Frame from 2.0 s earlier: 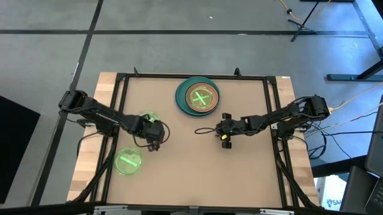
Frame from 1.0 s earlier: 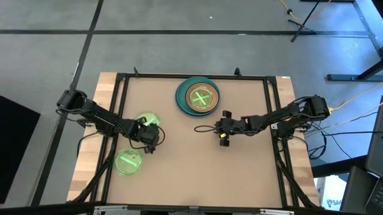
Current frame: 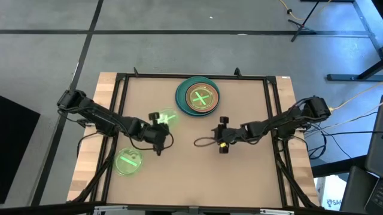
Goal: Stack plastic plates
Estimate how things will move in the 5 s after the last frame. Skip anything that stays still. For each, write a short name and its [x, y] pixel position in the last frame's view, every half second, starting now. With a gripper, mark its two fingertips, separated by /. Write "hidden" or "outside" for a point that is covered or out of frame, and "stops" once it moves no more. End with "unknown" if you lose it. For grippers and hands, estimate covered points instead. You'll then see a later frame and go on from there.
translucent green plastic plate: [167, 119] [188, 107] [201, 99] stops
translucent green plastic plate: [129, 161] [129, 161] [129, 161] [129, 161] [129, 161] [129, 161] [128, 161] [130, 159] [148, 149] [178, 127] [193, 108]
robot's left gripper: [166, 130]/[166, 130] [189, 121]/[189, 121] [197, 109]/[197, 109] [195, 112]/[196, 117] [170, 141]/[170, 147] [142, 163]/[142, 168] [136, 170]/[138, 174] [136, 168]/[137, 171] [142, 164]/[142, 164] [172, 139]/[172, 139] [192, 116]/[192, 116]

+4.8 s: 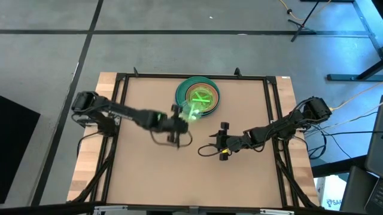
translucent green plastic plate: [191, 110] [196, 104] [200, 99] stops
robot's left gripper: [184, 123]/[184, 123] [193, 109]/[193, 109] [191, 106]/[191, 108] [185, 105]/[185, 109] [168, 108]/[169, 110] [159, 116]/[159, 116] [153, 115]/[153, 115] stops
robot's right gripper: [209, 143]/[210, 137] [209, 143]/[210, 137] [208, 135]/[209, 129] [206, 122]/[207, 115] [205, 115]/[205, 112] [219, 119]/[219, 119] [233, 119]/[233, 119] [237, 121]/[237, 121] [240, 116]/[240, 116] stops

